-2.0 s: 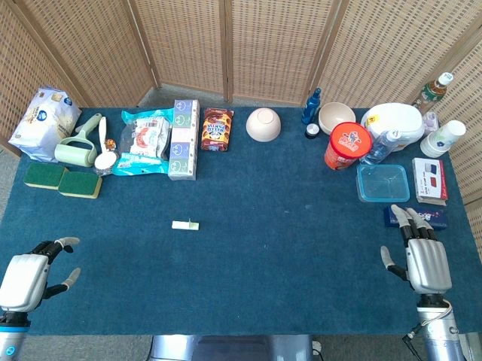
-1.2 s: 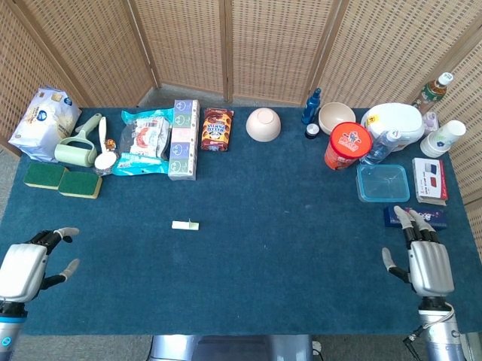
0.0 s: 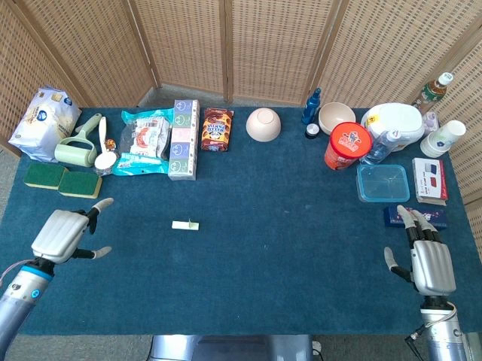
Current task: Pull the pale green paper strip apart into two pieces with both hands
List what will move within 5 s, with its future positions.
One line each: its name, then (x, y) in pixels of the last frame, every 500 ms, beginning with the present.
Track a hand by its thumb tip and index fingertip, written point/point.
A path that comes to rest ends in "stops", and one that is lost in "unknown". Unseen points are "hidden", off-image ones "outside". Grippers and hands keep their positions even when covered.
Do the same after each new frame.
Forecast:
pale green paper strip: (185, 226) (185, 226) (185, 226) (185, 226) (185, 226) (185, 226) (185, 226) (185, 226) (185, 226) (184, 224) (177, 217)
pale green paper slip: (187, 225) (187, 225) (187, 225) (187, 225) (187, 225) (187, 225) (187, 225) (187, 225) (187, 225) (185, 223) (178, 216)
left robot hand: (110, 248)/(112, 200) (117, 236)/(126, 209) (126, 232)/(132, 214) (144, 232)/(150, 216) (165, 232)/(171, 216) (174, 231)/(178, 218) (175, 231)/(178, 219) (178, 229)/(181, 218) (177, 229)/(179, 220) (176, 227)/(178, 218) (167, 221)/(170, 211)
right robot hand: (387, 249)/(399, 207) (389, 249)/(401, 207) (388, 248)/(400, 206) (391, 249)/(404, 207) (396, 251)/(411, 210) (401, 254)/(417, 212) (404, 255)/(420, 214) (404, 256)/(421, 216) (406, 257)/(423, 217) (405, 259)/(422, 218) (396, 254)/(411, 214)

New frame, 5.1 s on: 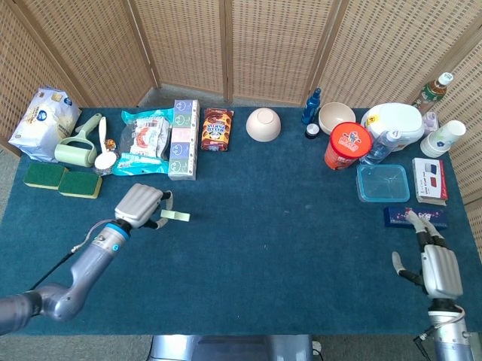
pale green paper strip: (175, 215) (167, 222) (168, 232) (176, 235) (191, 238) (212, 237) (229, 231) (237, 229) (243, 230) (246, 231) (248, 231)
pale green paper slip: (176, 215) (168, 222) (169, 232) (177, 235) (192, 238) (213, 237) (231, 231) (239, 229) (244, 230) (248, 231) (250, 231)
left robot hand: (166, 220)/(169, 209) (157, 226)/(161, 215) (158, 235)/(162, 224) (166, 237)/(171, 226) (181, 238)/(187, 229) (202, 236)/(208, 227) (219, 230)/(225, 221) (227, 228)/(233, 219) (233, 229)/(239, 221) (236, 230)/(242, 221) (238, 230)/(244, 222)
right robot hand: (395, 253)/(409, 213) (365, 250)/(374, 209) (331, 244)/(332, 204) (314, 236)/(312, 199) (294, 242)/(288, 208) (287, 244)/(279, 211) (287, 251)/(282, 218) (281, 253)/(276, 221) (273, 243)/(266, 217) (269, 236)/(263, 217) (267, 234)/(262, 220)

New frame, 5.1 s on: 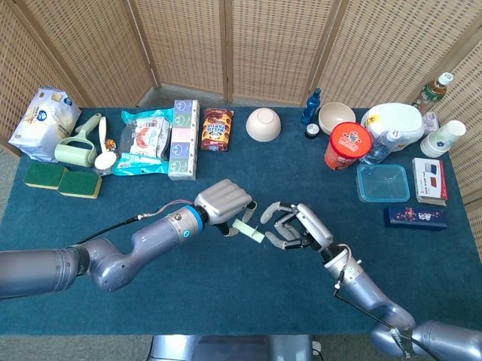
pale green paper strip: (249, 231) (249, 229) (250, 232) (250, 231) (251, 231) (250, 232) (249, 233) (248, 232) (247, 231) (241, 228) (230, 224)
pale green paper slip: (250, 231) (251, 229) (251, 232) (251, 231) (252, 231) (251, 233) (251, 234) (251, 233) (251, 233) (252, 232) (261, 232)
left robot hand: (238, 230)/(244, 222) (240, 229)/(246, 220) (240, 232)/(246, 223) (240, 230)/(246, 221) (241, 231)/(247, 222) (240, 232)/(246, 223) (239, 232)/(246, 223) (239, 232)/(245, 223) (238, 231)/(244, 222) (232, 228)/(238, 219) (220, 224)/(225, 215)
right robot hand: (267, 234)/(262, 221) (264, 239)/(258, 226) (263, 238)/(256, 222) (260, 241)/(254, 226) (258, 242)/(254, 228) (260, 240)/(256, 231) (261, 238)/(258, 233) (259, 238)/(258, 235) (260, 237)/(258, 234) (263, 237)/(261, 232) (270, 235)/(268, 231)

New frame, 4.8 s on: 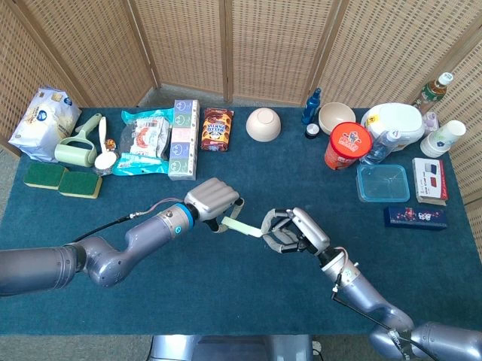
pale green paper strip: (236, 226) (219, 220) (195, 218) (189, 219) (190, 218) (183, 219) stops
pale green paper slip: (254, 232) (273, 233) (285, 235) (286, 238) stops
left robot hand: (227, 226)/(233, 217) (210, 221)/(214, 212) (186, 219)/(190, 210) (180, 221)/(184, 212) (181, 219)/(185, 210) (183, 221)/(185, 206) (182, 216)/(176, 200) (155, 211)/(146, 198) (119, 219)/(110, 203) (92, 231)/(83, 215) (73, 247)/(64, 230)
right robot hand: (265, 236)/(264, 232) (276, 233)/(275, 230) (287, 234)/(281, 209) (298, 233)/(290, 200) (306, 228)/(300, 194) (311, 225)/(306, 189) (315, 221)/(310, 185) (319, 220)/(314, 183) (328, 221)/(324, 183) (344, 222)/(344, 182) (368, 233)/(372, 192)

